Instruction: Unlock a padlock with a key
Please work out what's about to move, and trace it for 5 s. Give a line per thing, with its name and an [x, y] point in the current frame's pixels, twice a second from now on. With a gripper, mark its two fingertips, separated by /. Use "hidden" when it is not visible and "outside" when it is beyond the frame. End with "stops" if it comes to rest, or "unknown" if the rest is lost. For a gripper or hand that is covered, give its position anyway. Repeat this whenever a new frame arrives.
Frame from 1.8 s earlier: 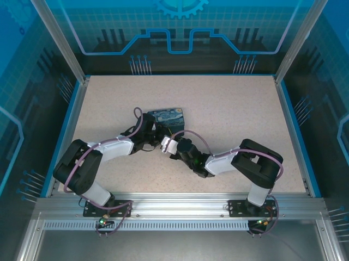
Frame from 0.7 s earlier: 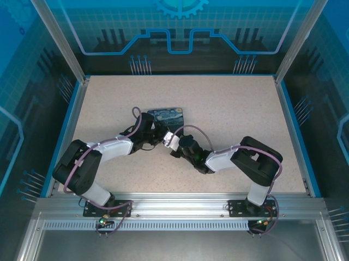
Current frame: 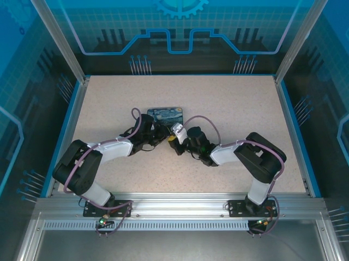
Starry Night tin box: [165, 122] [164, 122] [164, 122] [164, 122] [164, 122] [164, 121] [164, 121] [164, 120] [166, 119] [171, 120] [174, 120]
small blue padlock: hidden hidden [167, 139] [167, 139] [166, 138] [166, 137] [167, 135] [169, 133] [173, 132] [180, 132] hidden
robot's left gripper: [167, 132]/[168, 131] [165, 135]/[167, 134] [165, 138]/[168, 137] [156, 140]/[164, 136] [134, 130]/[145, 123] [138, 129]/[149, 120] [142, 123]/[153, 115] [144, 125]/[154, 117] [147, 130]/[158, 123] [150, 117]/[161, 111] [166, 122]/[178, 118]
robot's right gripper: [169, 138]/[170, 137] [178, 140]/[184, 136] [182, 142]/[188, 139] [183, 142]/[190, 138] [172, 139]/[179, 135] [166, 141]/[173, 137] [164, 141]/[170, 138] [167, 139]/[169, 139] [175, 135]/[176, 135] [185, 134]/[186, 134] [186, 134]/[187, 134]

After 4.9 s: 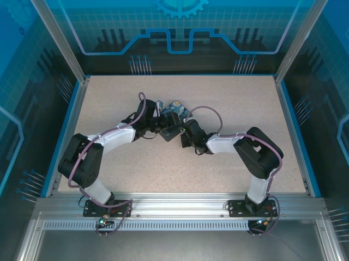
Starry Night tin box: [173, 121] [175, 119] [177, 117] [178, 114] [183, 112] [184, 113] [185, 114] stops
robot's left gripper: [165, 123]/[177, 118] [167, 122]/[178, 117] [170, 120]/[180, 115] [172, 118]/[182, 113] [172, 121]/[182, 116] [166, 129]/[177, 124] [176, 111]/[187, 106] [183, 112]/[194, 108] stops
robot's right gripper: [186, 135]/[187, 135] [187, 133]/[187, 133] [188, 129]/[189, 129] [188, 122]/[188, 122] [196, 123]/[196, 123] [199, 123]/[199, 123] [198, 128]/[198, 128] [198, 129]/[198, 129] [199, 129]/[199, 130] [201, 128]/[201, 128] [200, 127]/[200, 127]

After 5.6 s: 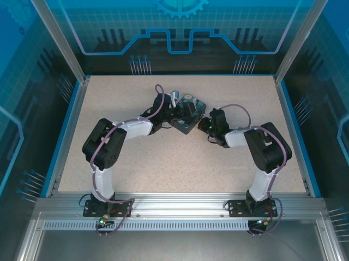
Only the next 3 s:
small blue padlock: [202, 121] [199, 131] [195, 141] [192, 150] stops
robot's left gripper: [183, 111]/[194, 107] [179, 112]/[191, 107] [159, 110]/[173, 105] [138, 127]/[152, 120] [120, 124]/[134, 115] [102, 131]/[121, 125] [110, 125]/[129, 125]
robot's right gripper: [202, 121]/[202, 121] [206, 121]/[207, 121] [194, 137]/[194, 137] [192, 151]/[194, 152] [205, 140]/[213, 141] [233, 123]/[253, 126] [230, 123]/[249, 123]

